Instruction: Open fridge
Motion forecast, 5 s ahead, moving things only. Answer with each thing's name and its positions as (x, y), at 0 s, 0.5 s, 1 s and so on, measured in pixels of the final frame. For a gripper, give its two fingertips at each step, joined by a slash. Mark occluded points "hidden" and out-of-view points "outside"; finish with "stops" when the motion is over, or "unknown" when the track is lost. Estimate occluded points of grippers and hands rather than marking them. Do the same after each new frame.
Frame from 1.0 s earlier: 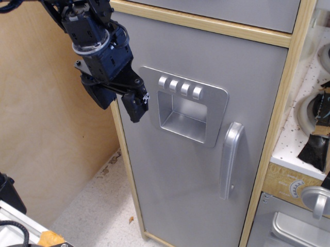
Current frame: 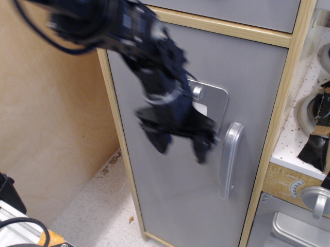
grey fridge door: (191, 143) (191, 143) (191, 143) (191, 143) (190, 144) (179, 153) (163, 162) (160, 163) (160, 163) (160, 163) (153, 165)
black robot gripper: (162, 153)/(202, 163) (209, 155)/(250, 166) (216, 149)/(254, 160) (219, 150)/(240, 155) (218, 152)/(235, 157) (188, 181)/(214, 186) (176, 246)/(231, 246) (232, 238)/(290, 240) (282, 192)/(327, 203) (240, 170)/(287, 182) (200, 156)/(245, 169)

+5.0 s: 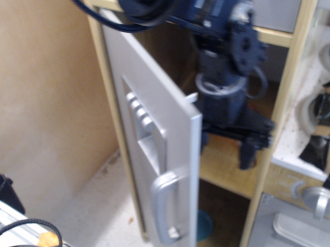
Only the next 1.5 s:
grey fridge door: (153, 165) (125, 168) (96, 170) (72, 158)
black robot gripper: (200, 156)/(245, 169) (159, 142)/(201, 154) (119, 127)/(157, 139) (92, 127)/(128, 140)

